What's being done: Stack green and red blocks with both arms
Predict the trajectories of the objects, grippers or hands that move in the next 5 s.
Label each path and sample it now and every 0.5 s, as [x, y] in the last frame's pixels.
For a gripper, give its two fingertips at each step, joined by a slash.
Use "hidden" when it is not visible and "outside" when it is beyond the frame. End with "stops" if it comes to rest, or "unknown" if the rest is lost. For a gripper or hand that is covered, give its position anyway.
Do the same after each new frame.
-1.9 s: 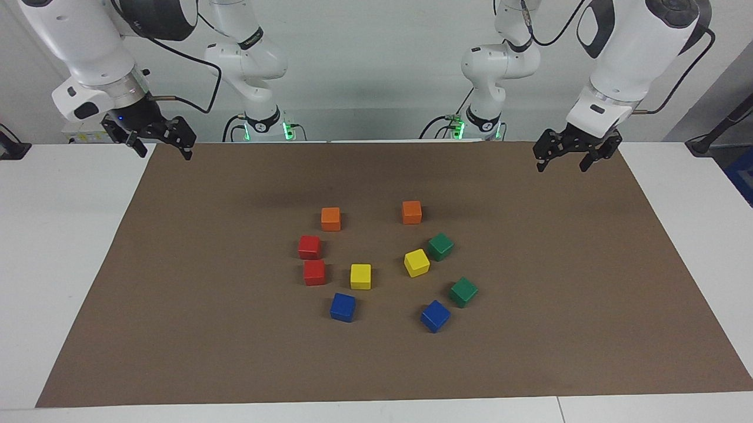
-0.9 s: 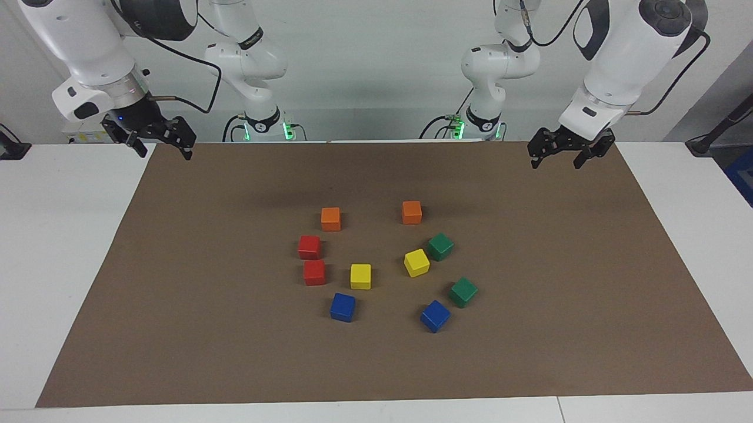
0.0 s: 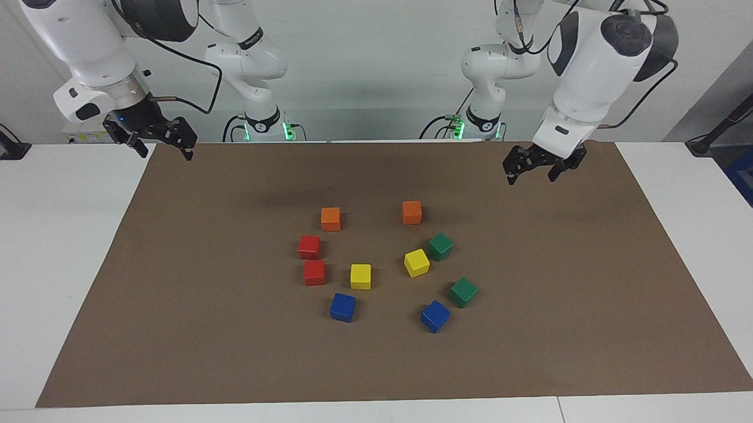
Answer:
green cube: [440, 246] [440, 246] [440, 246] [440, 246] [440, 246] [440, 246] [440, 246] [440, 247] [441, 250] [469, 250] [528, 252]
robot's left gripper: [512, 183]/[549, 179] [460, 233]/[492, 223] [440, 247]/[468, 232] [434, 251]/[460, 236] [433, 255]/[458, 239] [432, 255]/[457, 239] [431, 257]/[455, 241] [428, 256]/[451, 240] [430, 254]/[443, 245] [453, 254]/[468, 246] [523, 252]/[541, 249]
robot's right gripper: [146, 154]/[188, 157] [146, 154]/[188, 157] [148, 156]/[189, 158] [155, 165]/[196, 167] [185, 175]/[225, 178] [234, 202]/[272, 205] [271, 222]/[307, 222] [281, 233]/[316, 233] [290, 241]/[324, 241] stops

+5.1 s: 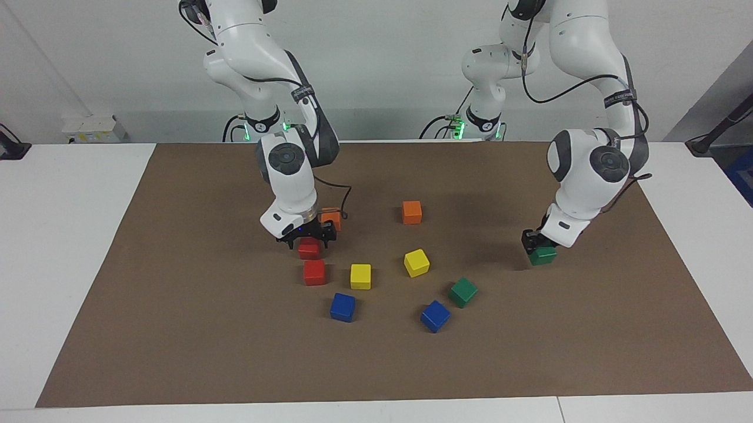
green cube: [541, 253] [559, 255] [560, 262] stops
red cube: [309, 247] [308, 246] [302, 243] [231, 251] [214, 254] stops
robot's left gripper: [532, 252]/[551, 249] [550, 254]/[569, 252] [550, 260]/[568, 258] [551, 260]/[569, 258] [549, 262]/[570, 260] [550, 263]/[581, 260] [532, 253]/[564, 248] [482, 272]/[509, 258] [461, 299]/[487, 281] [458, 301]/[483, 281] [455, 305]/[479, 286]
robot's right gripper: [293, 247]/[325, 247] [301, 250]/[322, 250] [295, 244]/[314, 245] [220, 253]/[241, 252] [207, 257]/[228, 255] [211, 257]/[230, 255] [207, 259]/[226, 257] [208, 259]/[227, 258] [205, 259]/[229, 257] [191, 251]/[226, 249] [234, 241]/[273, 237]

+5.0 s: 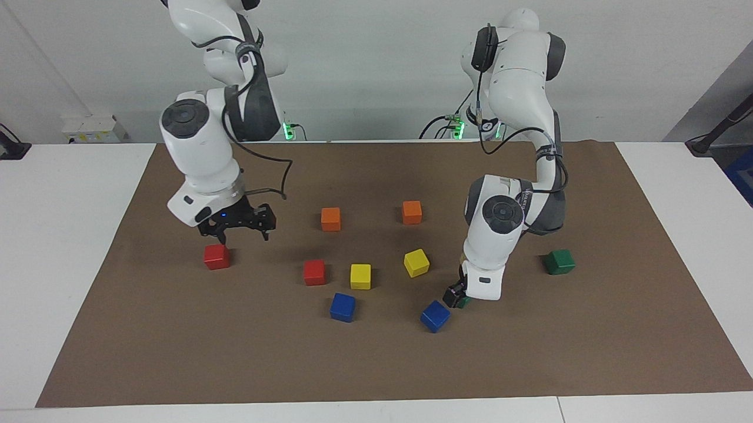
green cube: [464, 291] [464, 291] [463, 292] [464, 292] [497, 279] [555, 262] [578, 255] stops
red cube: [314, 273] [314, 273] [314, 273] [314, 273] [314, 273] [314, 273] [307, 273] [263, 263] [217, 248] [204, 238] [206, 238]
robot's left gripper: [455, 305]/[479, 286] [453, 307]/[477, 288] [452, 306]/[476, 287] [453, 303]/[468, 290] [483, 286]/[499, 276] [543, 266]/[563, 262] [570, 257]/[589, 256] [562, 258]/[581, 258] stops
robot's right gripper: [225, 241]/[265, 238] [275, 253]/[313, 251] [290, 270]/[326, 268] [301, 275]/[336, 275] [296, 278]/[330, 278] [299, 276]/[333, 276] [306, 276]/[325, 276] [254, 269]/[275, 269] [209, 250]/[231, 248] [196, 242]/[216, 239] [197, 242]/[217, 239]

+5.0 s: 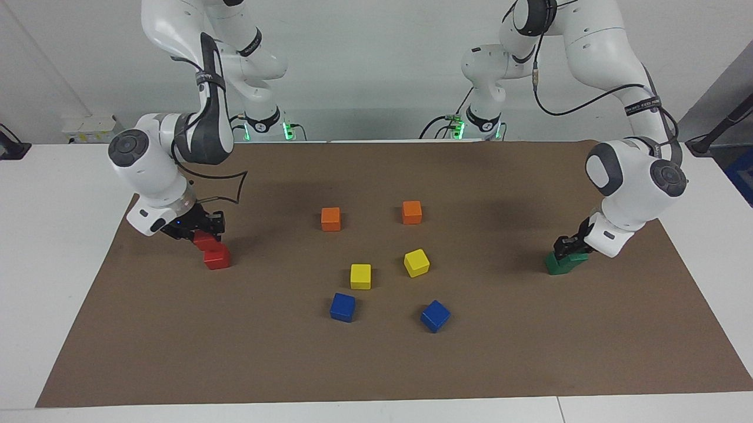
robot's left gripper: [560, 258]/[578, 256] [558, 257]/[576, 255] [558, 257]/[576, 255] [553, 256]/[583, 253] [562, 241]/[593, 238] [571, 181]/[606, 179] [570, 164]/[605, 163] [562, 165]/[598, 165] [553, 164]/[592, 165] [553, 166]/[592, 166] [559, 167]/[597, 165]
robot's right gripper: [197, 242]/[217, 239] [198, 246]/[218, 243] [198, 248]/[218, 245] [200, 250]/[220, 247] [200, 250]/[220, 247] [200, 250]/[220, 247] [198, 250]/[221, 247] [194, 250]/[223, 246] [183, 250]/[217, 246] [164, 223]/[205, 220] [156, 165]/[199, 161]

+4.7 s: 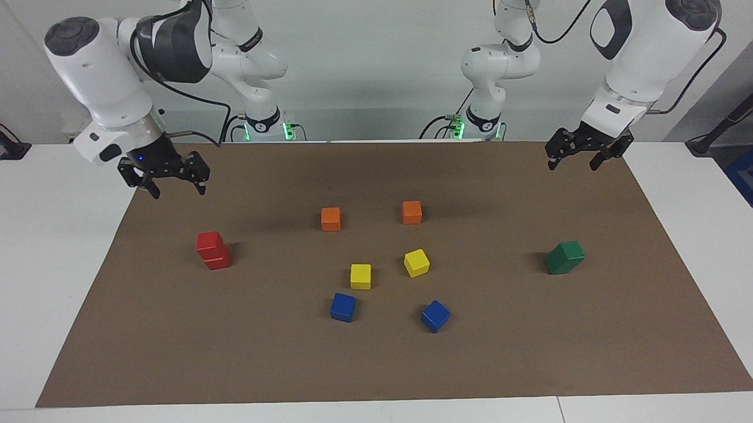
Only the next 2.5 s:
robot's right gripper: [159, 197]/[201, 193] [154, 147]/[197, 144] [155, 155]/[198, 152] stops

